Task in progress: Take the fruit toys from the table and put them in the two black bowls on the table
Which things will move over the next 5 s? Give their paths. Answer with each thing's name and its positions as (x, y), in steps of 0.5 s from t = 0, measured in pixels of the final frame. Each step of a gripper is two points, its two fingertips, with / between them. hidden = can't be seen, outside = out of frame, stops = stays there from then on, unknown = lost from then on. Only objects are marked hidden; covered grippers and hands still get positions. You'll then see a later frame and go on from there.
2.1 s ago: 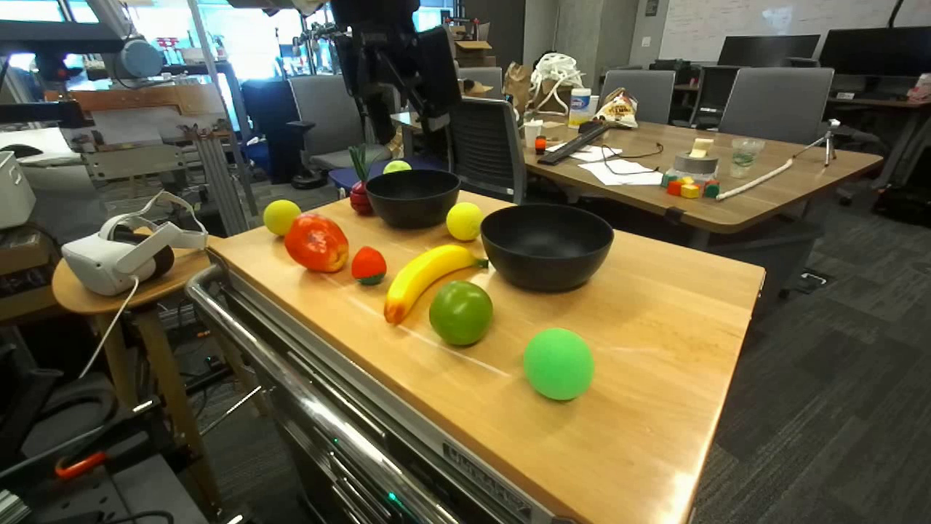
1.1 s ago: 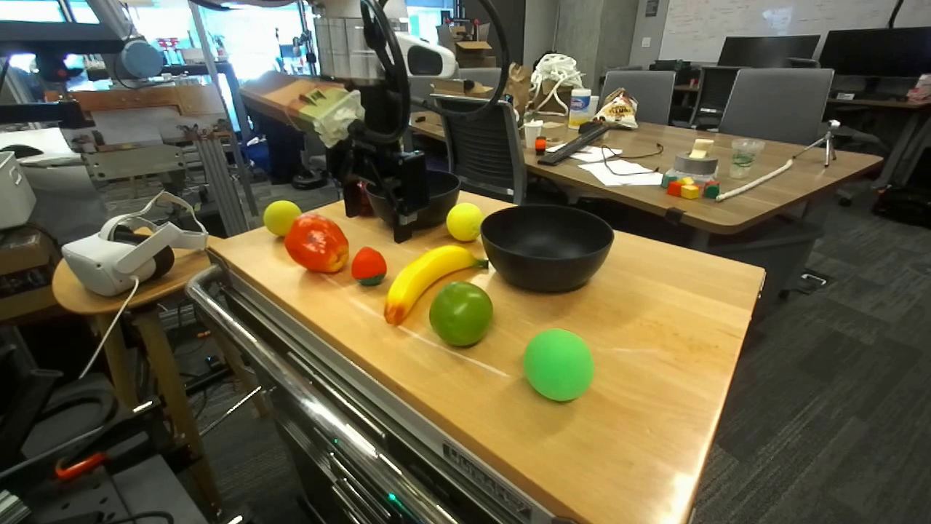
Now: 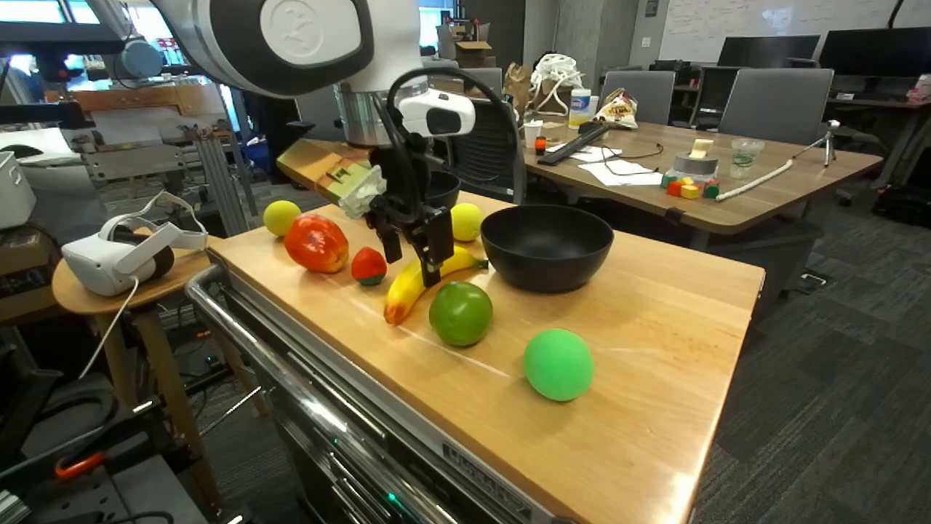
yellow toy banana: (426, 275) (428, 276) (419, 176) (459, 111) (557, 162) (589, 180) (591, 207) (576, 218) stops
gripper: (432, 283)/(395, 262) (422, 296)/(405, 285) (418, 201)/(398, 196) (455, 130)/(433, 131) (558, 187)/(534, 188) (587, 202)/(565, 201) (591, 232)/(571, 229) (579, 222)/(542, 213) (506, 183)/(479, 177) (451, 186)/(433, 171) (468, 199)/(454, 180)

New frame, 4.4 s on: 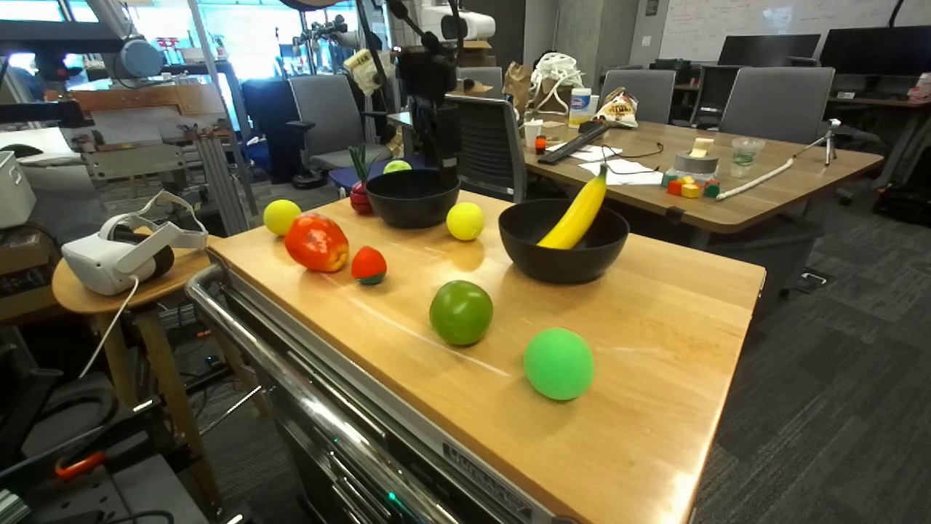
yellow toy lemon: (465, 221) (465, 221) (465, 221) (469, 223) (479, 215) (500, 182) (517, 163) (521, 185) (524, 208) (527, 223) (527, 223)
gripper: (451, 184)/(433, 169) (463, 195)/(448, 178) (473, 221)/(464, 200) (473, 237)/(467, 218) (482, 227)/(477, 213) (517, 128)/(499, 127) (536, 184)/(512, 184) (552, 198)/(510, 194) (478, 82)/(438, 78) (418, 81)/(378, 73) (418, 108)/(379, 101)

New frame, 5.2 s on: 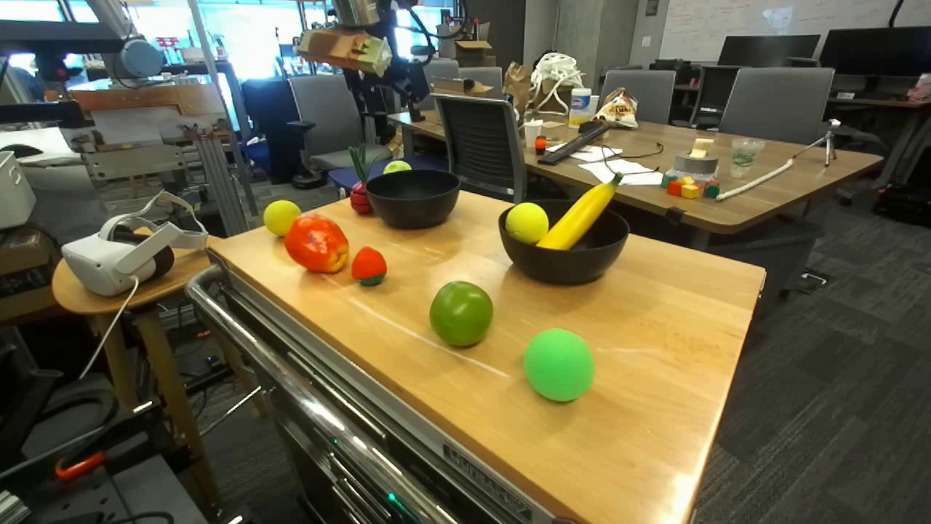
light green toy cabbage: (397, 178) (397, 178) (397, 178) (404, 175) (409, 165) (413, 152) (417, 140) (410, 183) (412, 195) (414, 199) (414, 205)
gripper: (416, 121)/(376, 116) (410, 152)/(370, 152) (407, 170)/(373, 174) (411, 173)/(395, 175) (431, 153)/(423, 155) (445, 106)/(444, 107) (416, 147)/(414, 147) (397, 173)/(388, 172) (399, 140)/(370, 138) (383, 143)/(347, 138) (375, 174)/(360, 172)

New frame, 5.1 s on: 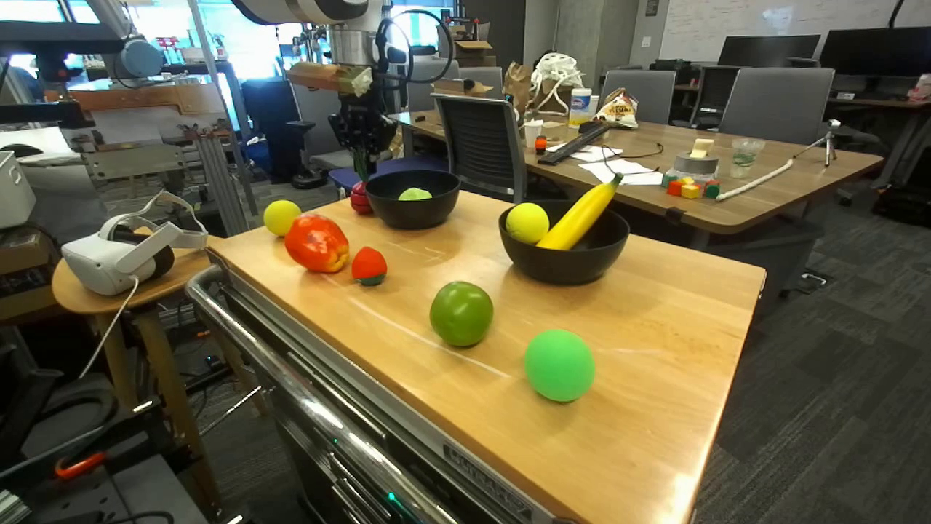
red toy radish with green leaves: (362, 188) (361, 175) (380, 176) (400, 177) (420, 178) stops
gripper: (373, 175)/(361, 173) (366, 166)/(364, 165) (369, 123)/(367, 123) (412, 149)/(409, 149) (427, 145)/(403, 144) (449, 69)/(403, 76) (445, 40)/(398, 42) (472, 46)/(418, 57) (573, 89)/(490, 91) (553, 182)/(481, 153) (604, 284)/(547, 231)

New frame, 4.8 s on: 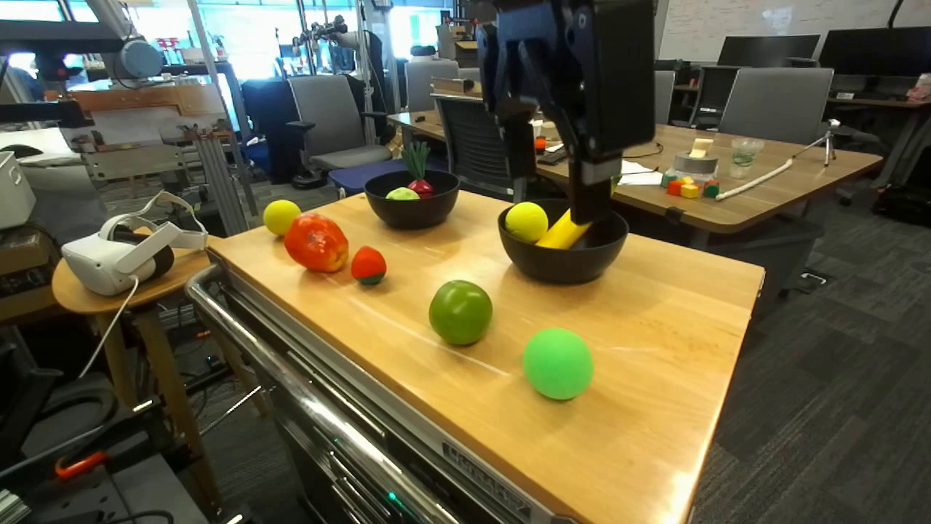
bright green ball: (559, 364) (559, 364) (569, 320) (580, 272) (582, 225) (562, 182) (566, 198) (573, 220) (579, 243) (582, 252) (582, 252)
gripper: (591, 218)/(525, 180) (596, 348)/(556, 281) (585, 387)/(567, 326) (583, 385)/(575, 349) (606, 183)/(586, 168) (583, 187)/(564, 174) (588, 201)/(569, 187) (615, 188)/(572, 156) (550, 206)/(510, 165) (484, 307)/(459, 245) (469, 332)/(459, 269)

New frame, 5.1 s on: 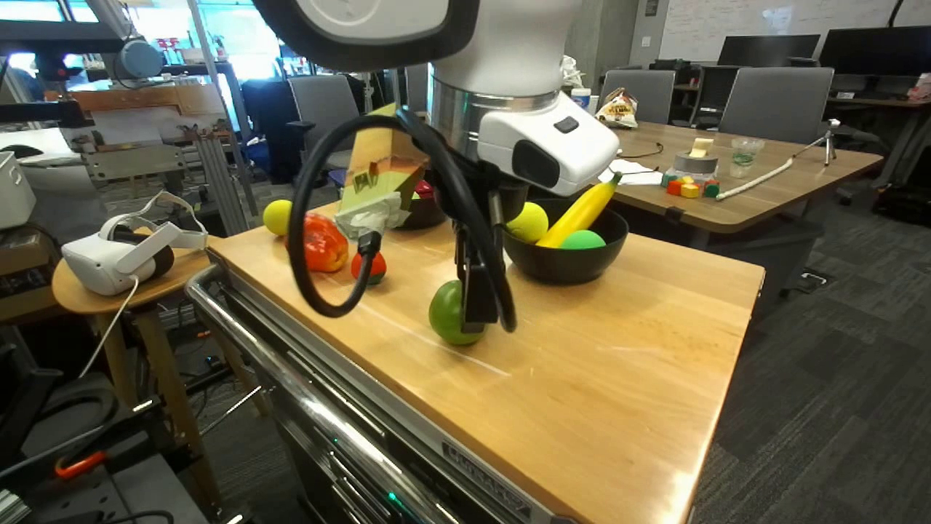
green toy pear: (461, 313) (453, 312) (443, 305) (443, 295) (497, 301) (557, 308) (584, 296) (595, 290) stops
gripper: (471, 332)/(463, 270) (475, 355)/(471, 297) (477, 344)/(477, 314) (496, 293)/(496, 291) (522, 195)/(518, 185) (472, 246)/(445, 205) (476, 286)/(430, 231) (511, 284)/(489, 216) (608, 282)/(596, 210) (630, 332)/(623, 262) (631, 328)/(626, 263)

